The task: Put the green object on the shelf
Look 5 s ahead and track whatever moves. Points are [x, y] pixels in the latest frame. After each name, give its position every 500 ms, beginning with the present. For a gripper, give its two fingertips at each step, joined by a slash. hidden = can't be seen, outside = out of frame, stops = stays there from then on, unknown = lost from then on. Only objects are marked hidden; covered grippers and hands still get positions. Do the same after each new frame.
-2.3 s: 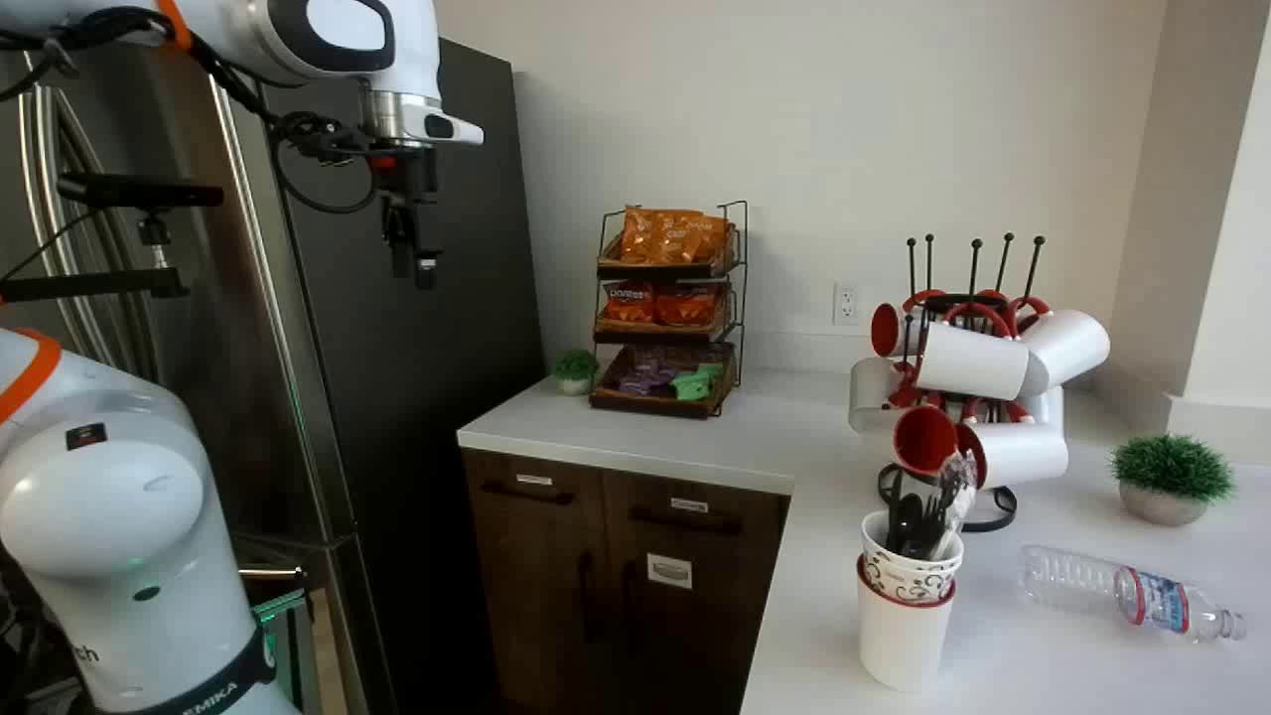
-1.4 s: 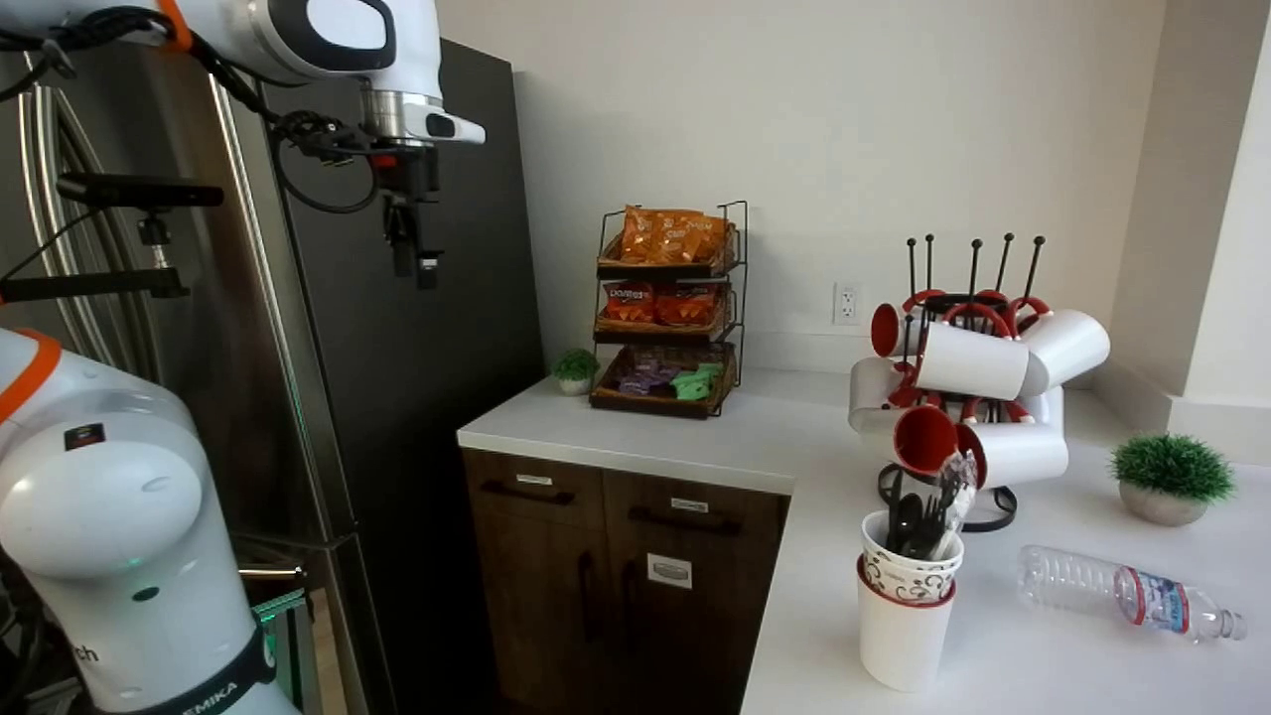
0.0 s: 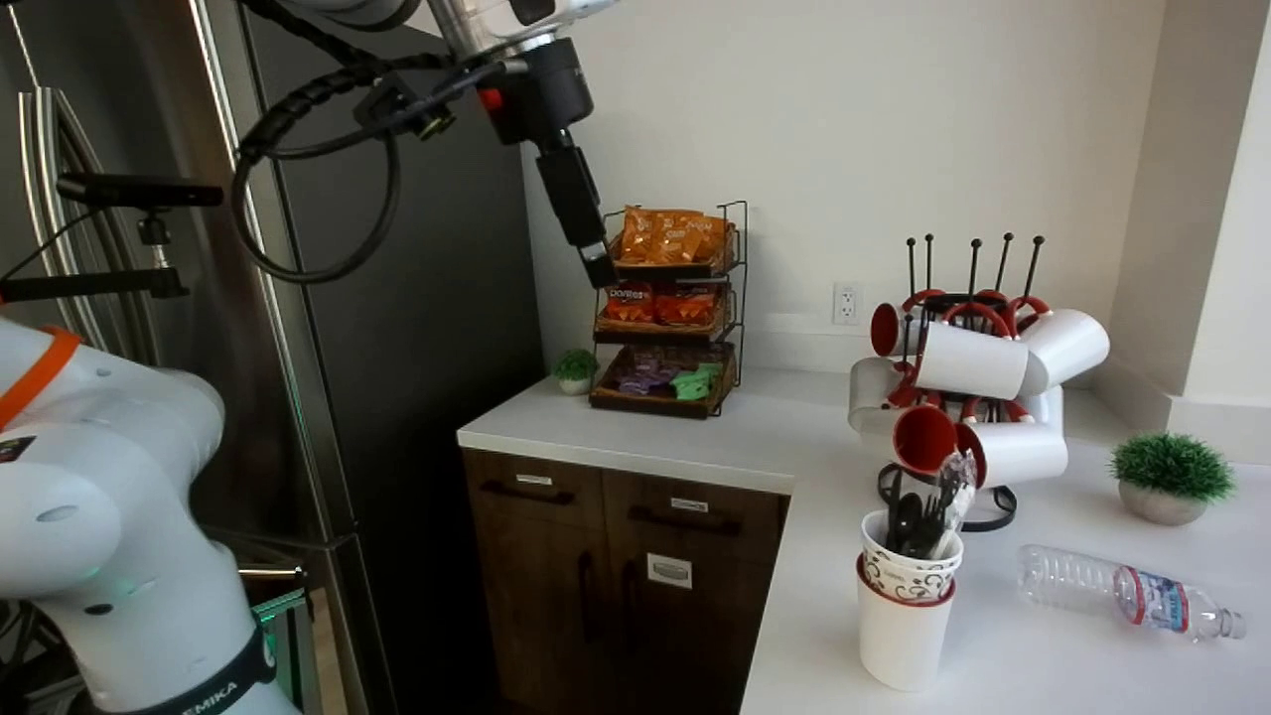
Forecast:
gripper: [611, 287]/[602, 257] [671, 396]/[679, 344] [675, 447]/[690, 386] [690, 456]/[706, 391] [790, 577]/[813, 479] outside/[945, 637] outside outside outside outside outside

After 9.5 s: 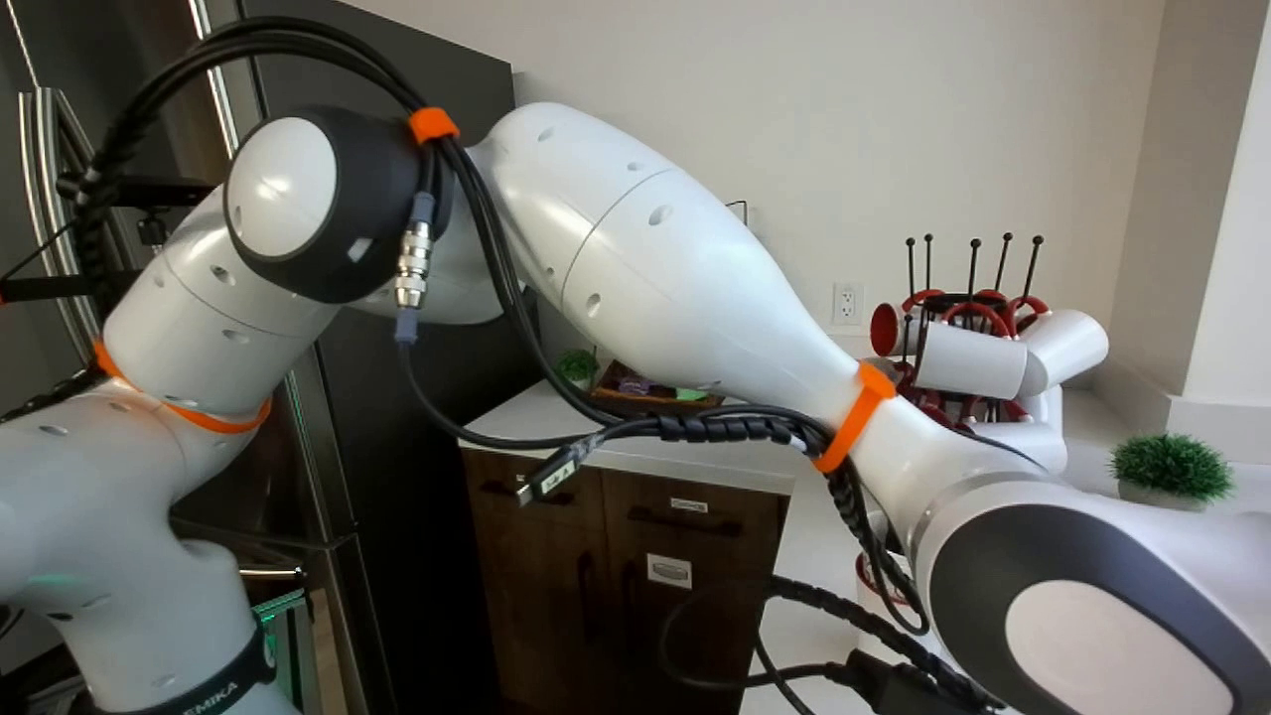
green snack packet: hidden hidden hidden hidden hidden hidden hidden hidden [676, 577] [685, 525] [693, 473]
gripper: outside outside outside outside outside outside outside [704, 657]/[704, 657] [687, 501]/[687, 500] [685, 483]/[686, 483] [699, 430]/[699, 430]

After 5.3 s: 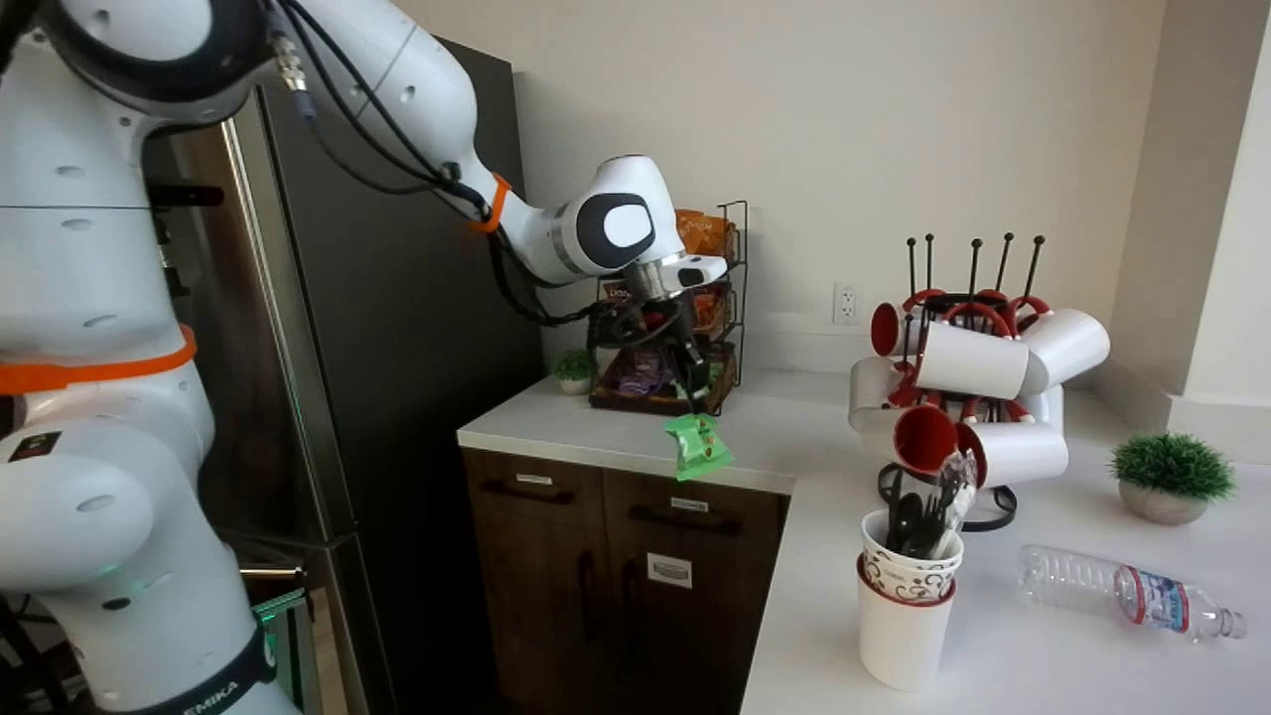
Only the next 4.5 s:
green snack packet: [697, 445] [701, 422] [705, 399] [697, 394] [686, 383] stops
gripper: [701, 412]/[701, 412] [706, 386]/[705, 386] [706, 379]/[706, 379] [690, 376]/[690, 376] [673, 354]/[673, 354] [676, 361]/[675, 360] [671, 371]/[648, 370] [665, 363]/[627, 362] [646, 341]/[614, 335] [616, 349]/[594, 342]

